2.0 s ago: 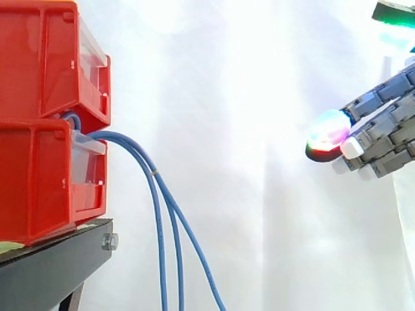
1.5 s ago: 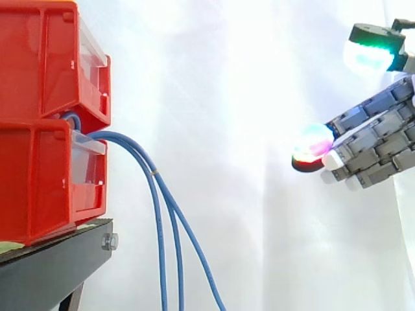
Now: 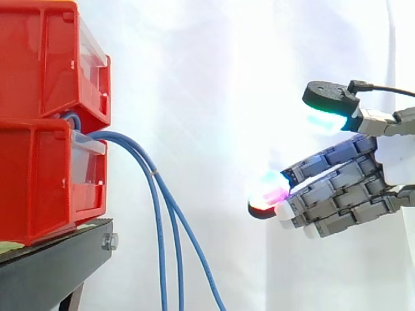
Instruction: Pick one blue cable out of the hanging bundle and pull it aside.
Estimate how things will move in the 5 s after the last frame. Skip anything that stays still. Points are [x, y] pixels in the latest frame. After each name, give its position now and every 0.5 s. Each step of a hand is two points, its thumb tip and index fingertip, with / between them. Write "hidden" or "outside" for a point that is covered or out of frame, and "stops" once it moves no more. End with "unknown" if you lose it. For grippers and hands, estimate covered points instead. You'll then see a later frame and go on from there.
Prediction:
blue cable with yellow tag: [169, 198] [169, 198] [169, 198] [171, 194] [173, 191] [180, 184] [190, 171] [205, 161] [219, 155] [225, 149] [238, 142]
plain blue cable: [165, 196] [165, 196] [165, 196] [168, 195] [171, 194] [177, 186] [188, 174] [203, 162] [216, 155] [222, 150] [235, 143]
plain blue cable: [155, 197] [155, 197] [155, 197] [157, 196] [160, 194] [168, 190] [181, 177] [195, 166] [212, 159] [217, 154] [230, 144]
five-fingered robot hand: [313, 119]/[262, 191] [292, 153]/[239, 221] [214, 178]/[163, 251] [196, 163]/[148, 231] [178, 148]/[134, 211] [171, 124]/[132, 190] [164, 125]/[138, 170] [166, 134]/[148, 154] [174, 112]/[161, 144] [180, 118]/[171, 138] [200, 102]/[185, 137]

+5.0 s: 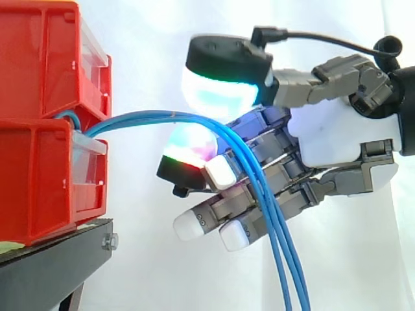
blue cable with yellow tag: [238, 142] [240, 139] [242, 137] [244, 136] [245, 135] [246, 135] [247, 128] [247, 127] [244, 124] [242, 121] [244, 117]
plain blue cable: [235, 143] [237, 140] [239, 139] [240, 138] [241, 137] [242, 137] [243, 130] [243, 129] [241, 126] [239, 122] [240, 119]
plain blue cable: [230, 144] [232, 141] [234, 138] [235, 136] [236, 135] [236, 137] [238, 127] [238, 124] [236, 123] [235, 122] [236, 119]
five-fingered robot hand: [200, 102]/[185, 137] [193, 104]/[187, 131] [192, 103]/[188, 128] [192, 100]/[190, 125] [194, 103]/[191, 122] [204, 120]/[192, 119] [194, 84]/[193, 112] [194, 85]/[194, 112] [197, 86]/[194, 110] [205, 92]/[193, 105] [197, 81]/[194, 103]

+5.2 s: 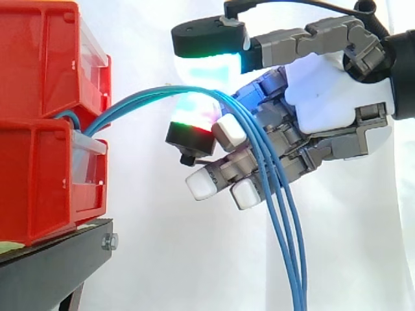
blue cable with yellow tag: [245, 116] [247, 110] [249, 106] [250, 103] [252, 99] [265, 81] [260, 87] [248, 116] [248, 125] [258, 114] [261, 124]
plain blue cable: [241, 118] [243, 111] [243, 108] [242, 107] [241, 106] [200, 143] [168, 188] [168, 187] [157, 184] [161, 185] [161, 185]
plain blue cable: [236, 117] [238, 112] [239, 109] [239, 106] [239, 104] [187, 147] [137, 194] [140, 194] stops
five-fingered robot hand: [195, 76]/[195, 102] [196, 52]/[194, 97] [196, 47]/[193, 92] [196, 54]/[194, 88] [196, 61]/[194, 84] [202, 36]/[195, 61] [197, 19]/[203, 68] [199, 63]/[213, 105] [203, 94]/[219, 124] [203, 86]/[218, 108] [208, 103]/[220, 119]

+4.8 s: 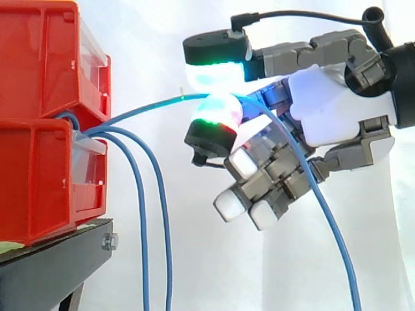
blue cable with yellow tag: [263, 110] [257, 134] [249, 142] [233, 149] [219, 138] [215, 145] [204, 156] [202, 155] [208, 148] [213, 140] [215, 137]
plain blue cable: [161, 185] [161, 185] [161, 185] [161, 185] [161, 185] [155, 186] [143, 189] [139, 187] [138, 186] [142, 186] [144, 186]
five-fingered robot hand: [205, 83]/[219, 103] [209, 116]/[218, 129] [207, 121]/[211, 132] [198, 126]/[206, 148] [193, 79]/[194, 133] [192, 93]/[191, 144] [179, 112]/[177, 163] [172, 125]/[172, 154] [170, 107]/[172, 141] [174, 110]/[175, 132] [176, 112]/[177, 130]

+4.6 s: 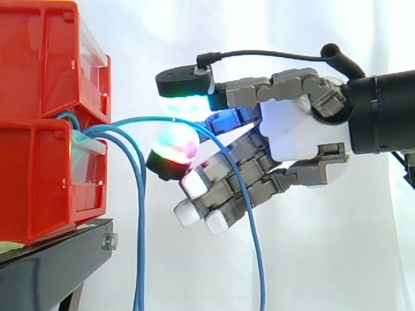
blue cable with yellow tag: [214, 138] [216, 137] [217, 135] [219, 135] [215, 149] [213, 154] [209, 158] [202, 167] [202, 186] [203, 190] [202, 201]
plain blue cable: [143, 186] [144, 186] [144, 185] [145, 185] [144, 186] [145, 186] [146, 186] [146, 186] [148, 188] stops
five-fingered robot hand: [175, 112]/[175, 130] [176, 112]/[178, 129] [178, 112]/[181, 129] [180, 114]/[185, 131] [184, 134]/[190, 151] [185, 142]/[192, 159] [188, 146]/[192, 163] [191, 157]/[194, 174] [205, 180]/[205, 199] [211, 185]/[210, 203] [213, 198]/[213, 217]

